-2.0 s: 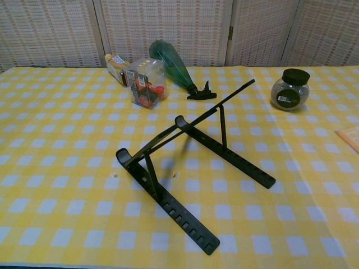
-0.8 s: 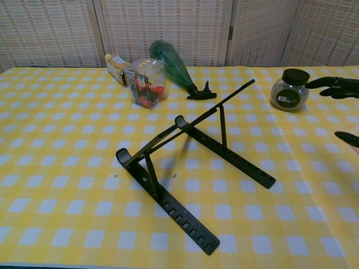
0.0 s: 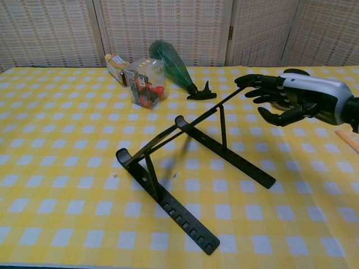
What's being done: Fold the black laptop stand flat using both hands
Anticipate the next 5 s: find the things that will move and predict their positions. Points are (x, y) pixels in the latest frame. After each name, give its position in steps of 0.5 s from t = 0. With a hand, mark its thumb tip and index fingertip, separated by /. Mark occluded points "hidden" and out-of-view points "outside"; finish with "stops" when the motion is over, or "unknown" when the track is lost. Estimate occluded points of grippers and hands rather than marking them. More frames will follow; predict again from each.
black folding laptop stand: (190, 163) (176, 179) (172, 182) (170, 178) (162, 161) (160, 150) (161, 146) stops
left robot hand: outside outside outside outside outside outside outside outside (66, 134)/(91, 66) (104, 133)/(120, 75) (111, 129)/(122, 84)
right robot hand: (259, 109)/(235, 81) (238, 140)/(208, 105) (261, 147)/(228, 100) (234, 123)/(212, 76) (196, 107)/(179, 66) (181, 97)/(172, 62) (182, 88)/(174, 55) (193, 73)/(181, 36) (223, 60)/(209, 17) (250, 61)/(235, 14) (255, 68)/(240, 22)

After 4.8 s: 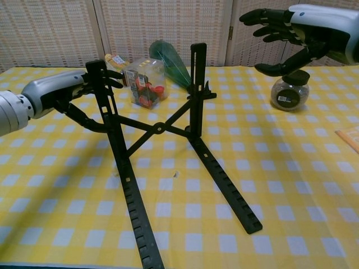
black folding laptop stand: (163, 146) (162, 145) (160, 144) (153, 143) (151, 141) (151, 141) (151, 140) (151, 139) (151, 138) (150, 166) (155, 187)
left robot hand: (112, 128)/(123, 77) (111, 130)/(120, 95) (110, 130)/(117, 109) (102, 123)/(110, 105) (93, 115)/(101, 85) (82, 113)/(86, 74) (79, 113)/(85, 74) (77, 113)/(86, 74) (76, 113)/(81, 73) (62, 108)/(72, 66) (48, 99)/(59, 49)
right robot hand: (255, 66)/(240, 20) (257, 71)/(241, 25) (257, 82)/(242, 38) (251, 111)/(233, 71) (229, 114)/(216, 78) (202, 116)/(197, 88) (191, 117)/(188, 94) (191, 117)/(187, 94) (190, 117)/(188, 93) (196, 131)/(180, 99) (234, 157)/(197, 115)

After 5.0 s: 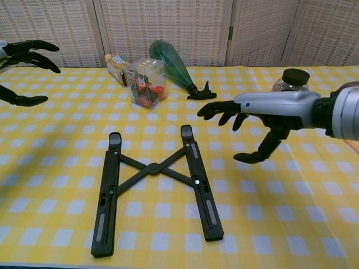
black folding laptop stand: (155, 187) (155, 187) (155, 187) (155, 187) (155, 187) (155, 187) (153, 182) (152, 180) (152, 179) (149, 181) (148, 182)
left robot hand: (48, 99)/(59, 49) (69, 120)/(90, 71) (87, 142)/(113, 94) (98, 156)/(125, 107) (102, 161)/(129, 111) (104, 164)/(130, 114) (107, 166)/(132, 116) (107, 167)/(133, 118) (115, 173)/(141, 122) (115, 171)/(141, 118) (99, 157)/(123, 103)
right robot hand: (234, 157)/(197, 115) (238, 174)/(188, 124) (232, 185)/(194, 149) (223, 179)/(191, 151) (219, 184)/(187, 158) (213, 195)/(182, 170) (204, 201)/(171, 175) (199, 199)/(165, 174) (189, 197)/(155, 171) (179, 198)/(140, 167) (183, 208)/(130, 173)

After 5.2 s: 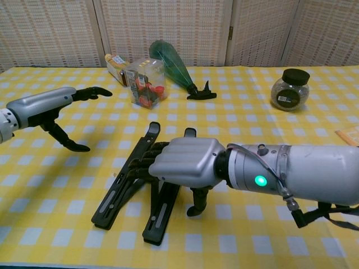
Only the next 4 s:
black folding laptop stand: (148, 182) (148, 182) (141, 180) (135, 177) (136, 177) stops
left robot hand: (90, 150)/(112, 95) (77, 150)/(98, 95) (72, 150)/(91, 96) (70, 150)/(89, 96) (69, 151)/(89, 97) (67, 145)/(87, 91) (47, 125)/(64, 67) (11, 108)/(26, 47) outside
right robot hand: (188, 214)/(128, 178) (173, 210)/(109, 183) (165, 211)/(100, 187) (154, 205)/(93, 182) (147, 199)/(108, 187) (147, 192)/(109, 174) (174, 168)/(111, 123) (234, 134)/(183, 75) outside

